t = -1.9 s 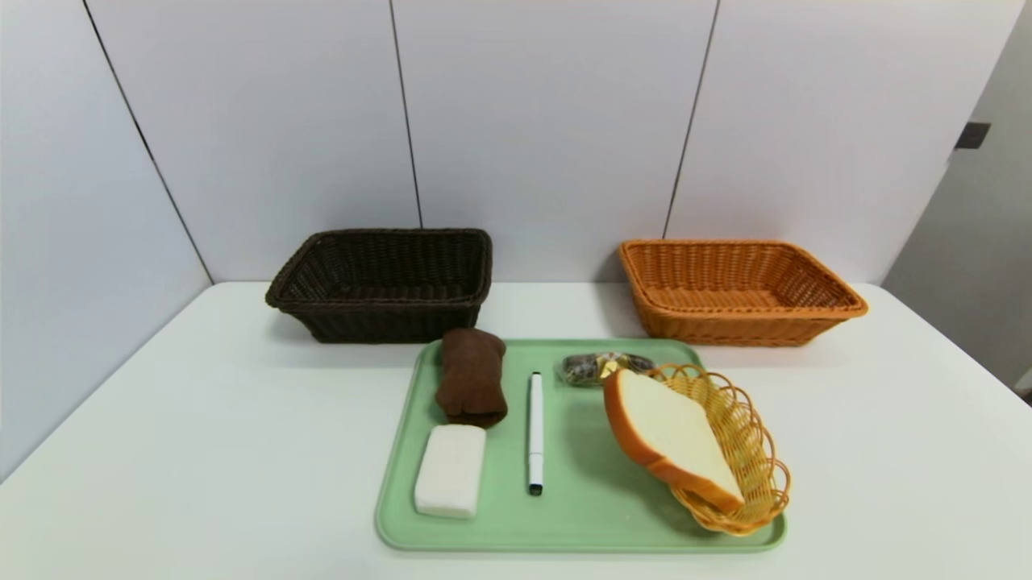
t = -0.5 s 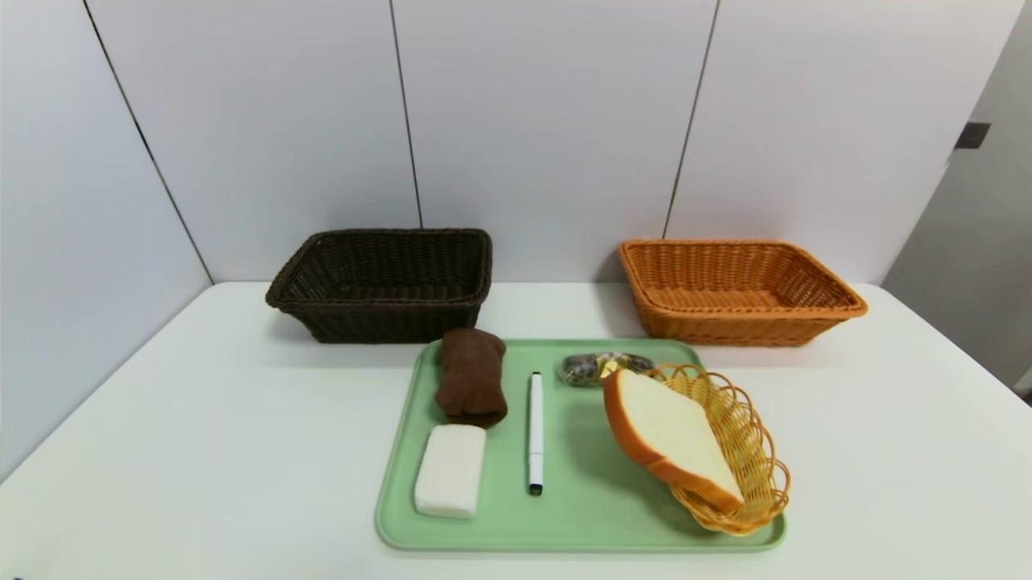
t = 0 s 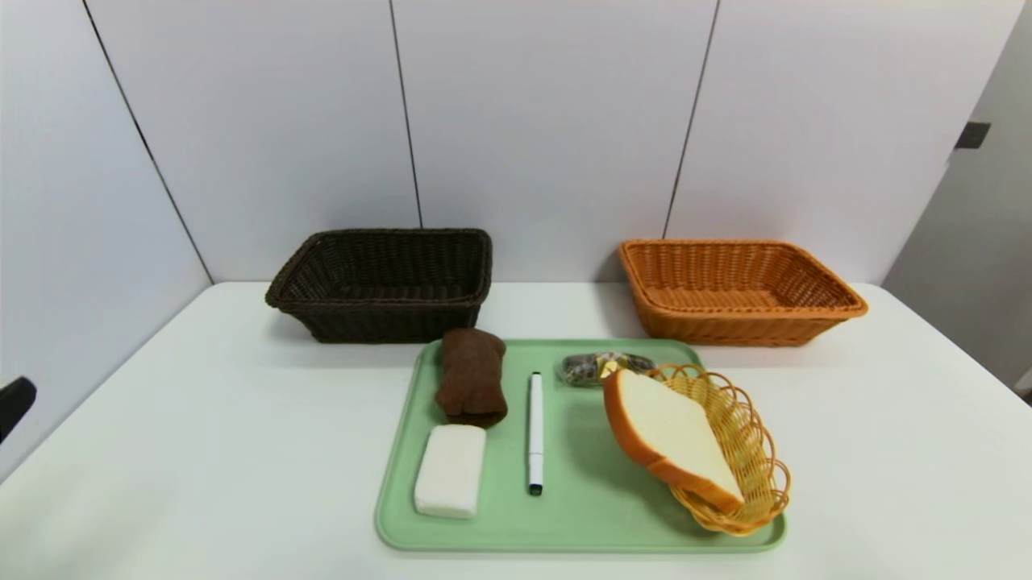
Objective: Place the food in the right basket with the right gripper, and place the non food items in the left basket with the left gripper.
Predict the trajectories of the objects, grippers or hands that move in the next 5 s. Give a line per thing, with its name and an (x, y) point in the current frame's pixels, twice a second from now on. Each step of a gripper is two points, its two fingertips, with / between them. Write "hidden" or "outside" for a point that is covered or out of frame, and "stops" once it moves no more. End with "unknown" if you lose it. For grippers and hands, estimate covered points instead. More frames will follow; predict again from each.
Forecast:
robot's left gripper: outside/(16, 379) outside/(76, 294) outside/(90, 296) outside/(94, 303) outside/(94, 306) outside/(91, 311) outside/(88, 315) outside/(78, 316) outside/(78, 327) outside/(77, 337) outside/(77, 347)
robot's right gripper: outside (995, 302)/outside (752, 278)/(835, 227) (702, 409)/(784, 345) (693, 470)/(767, 383) (702, 552)/(764, 442) (688, 552)/(748, 448) (681, 555)/(735, 454) (670, 516)/(723, 428) (658, 511)/(709, 425) (667, 502)/(718, 421)

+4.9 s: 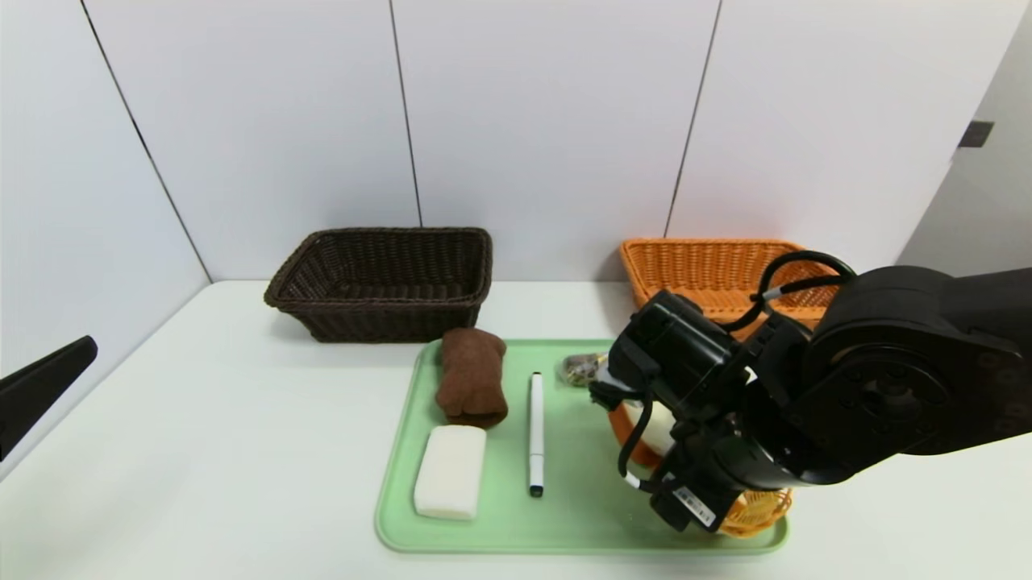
slice of bread: (671, 438) (675, 436) (686, 431) (705, 407) (721, 353) (740, 277) (739, 191) (726, 194) (718, 213) (699, 230) (689, 243)
small yellow wicker basket: (719, 448) (721, 446) (728, 443) (740, 425) (748, 382) (758, 320) (751, 237) (738, 230) (731, 241) (713, 253) (705, 263)
robot's left gripper: outside/(77, 347) outside/(76, 349) outside/(73, 347) outside/(68, 345) outside/(71, 349) outside/(84, 356) outside/(92, 368) outside/(93, 372) stops
robot's right gripper: (666, 503)/(717, 421) (665, 499)/(717, 419) (683, 481)/(705, 444) (692, 479)/(706, 456) (712, 431)/(726, 413) (743, 331)/(762, 316) (734, 247)/(754, 236) (724, 230)/(740, 220) (718, 252)/(733, 243) (695, 263)/(708, 255) (682, 274)/(695, 266)

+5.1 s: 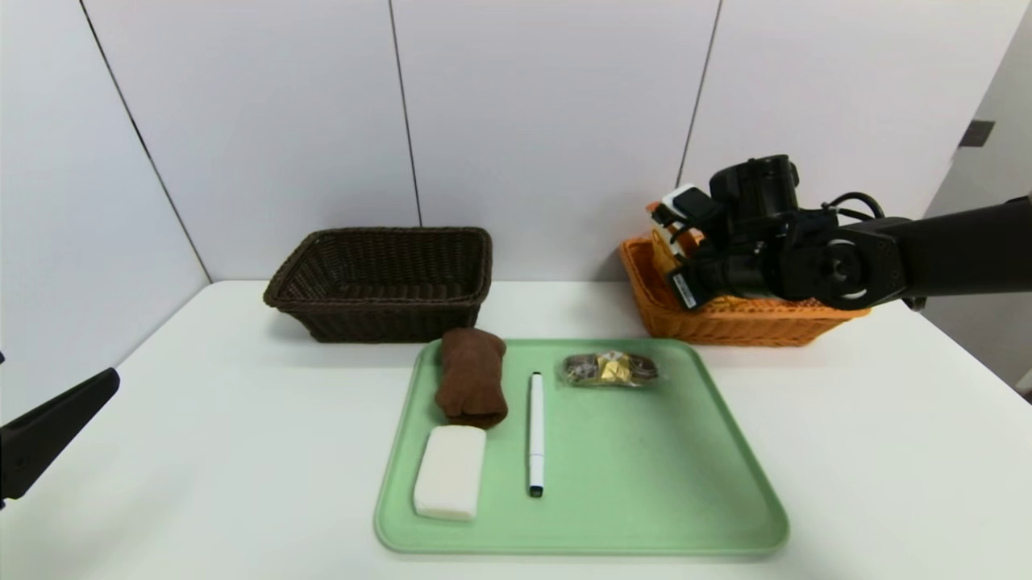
slice of bread: (687, 246) (672, 267) (668, 268) (672, 275) (672, 275) (672, 275) (672, 275) (672, 275) (672, 275) hidden hidden
robot's left gripper: outside/(100, 379) outside/(101, 380) outside/(101, 380) outside/(102, 381) outside/(104, 387) outside/(106, 392) (1, 389)/(111, 403) (2, 387)/(111, 402) (7, 388)/(115, 405) (15, 397)/(121, 413) (16, 395)/(123, 410)
robot's right gripper: (682, 276)/(695, 268) (668, 276)/(700, 257) (667, 262)/(718, 232) (688, 240)/(755, 197) (641, 266)/(701, 209) (643, 358)/(662, 288) (605, 370)/(623, 308) (601, 387)/(621, 327) (603, 407)/(621, 343) (595, 419)/(612, 357) (591, 420)/(608, 359)

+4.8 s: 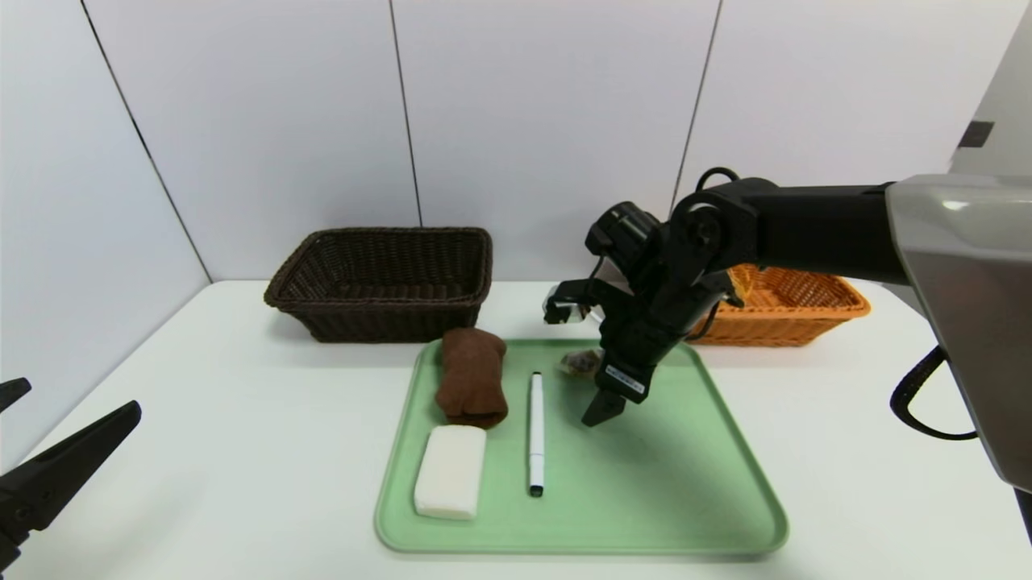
wrapped chocolate pack: (605, 366) (603, 364) (604, 365) (605, 366) (605, 366) (603, 372) (602, 364) (652, 300) (734, 219) (812, 221) (780, 229)
robot's left gripper: (16, 395)/(123, 411) (14, 393)/(121, 409) (21, 395)/(126, 413) (20, 397)/(125, 415) (27, 396)/(130, 415) (26, 395)/(130, 415) (28, 397)/(130, 416) (35, 405)/(137, 424) stops
robot's right gripper: (593, 422)/(610, 361) (587, 415)/(605, 354) (592, 402)/(611, 340) (581, 401)/(601, 342) (582, 404)/(602, 346) (588, 390)/(598, 361) (590, 374)/(592, 369) (603, 322)/(605, 316) (717, 215)/(722, 212) (800, 218)/(806, 216) (771, 225)/(777, 223)

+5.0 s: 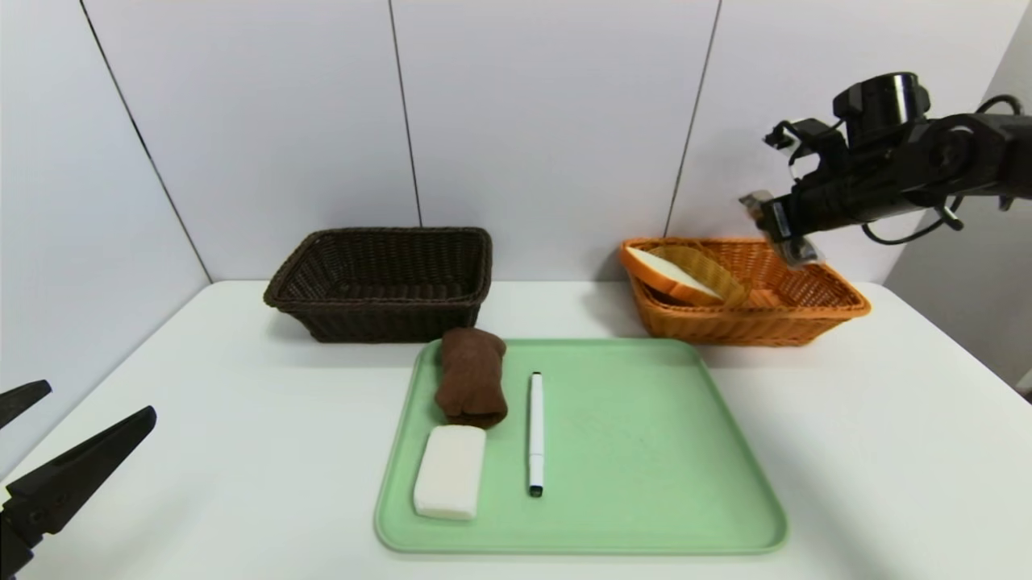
wrapped chocolate pack: (780, 229) (772, 253) (762, 272) (751, 275) stops
robot's left gripper: (37, 398)/(139, 416) (35, 397)/(138, 415) (32, 398)/(135, 417) (26, 396)/(129, 415) (22, 402)/(125, 423) (20, 409)/(122, 429) (68, 325)/(165, 345) (273, 269)/(347, 284) (364, 325)/(428, 351) (336, 383)/(409, 422) (334, 408)/(431, 414)
robot's right gripper: (771, 225)/(777, 223) (757, 257)/(763, 255) (758, 267)/(763, 265) (744, 258)/(780, 246) (770, 240)/(827, 221) (871, 253)/(963, 236) (979, 357)/outside (996, 423)/outside (999, 431)/outside (996, 440)/outside (993, 465)/outside

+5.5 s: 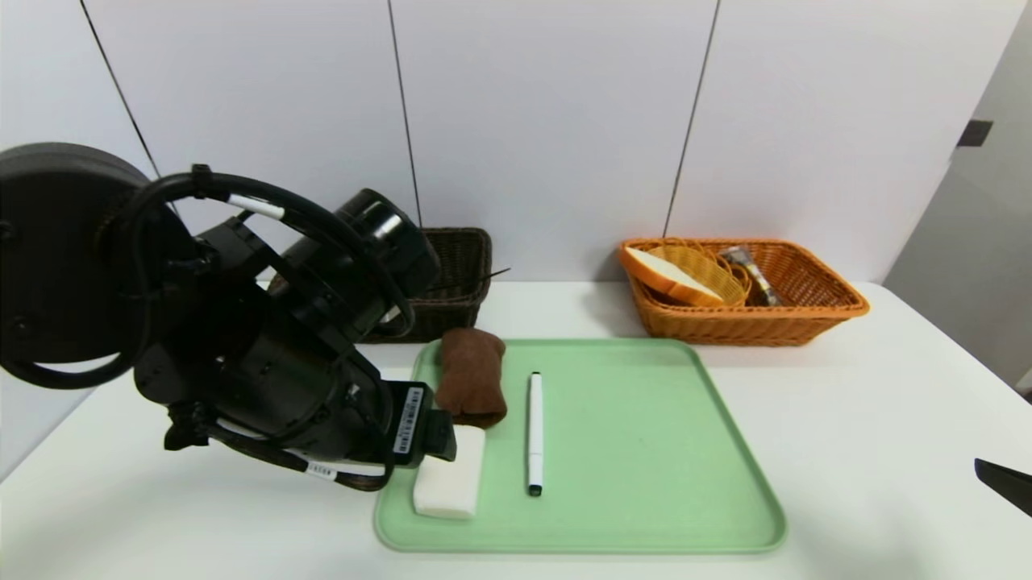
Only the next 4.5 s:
white soap-like block: (450, 470) (450, 470) (450, 470) (450, 470) (450, 470) (449, 470) (444, 477) (424, 436) (371, 314) (336, 236)
robot's left gripper: (343, 443)/(447, 450) (398, 440)/(497, 439) (417, 448)/(512, 448) (405, 467)/(497, 469) (414, 467)/(503, 468) (411, 467)/(497, 469) (427, 470)/(476, 472) (411, 440)/(463, 441) (343, 276)/(393, 272) (316, 215)/(361, 213)
robot's right gripper: (997, 476)/outside (1001, 498)/outside (1003, 516)/outside (1004, 522)/outside (1004, 521)/outside (1003, 519)/outside (1003, 520)/outside (1005, 524)/outside (1004, 523)/outside (1003, 513)/outside

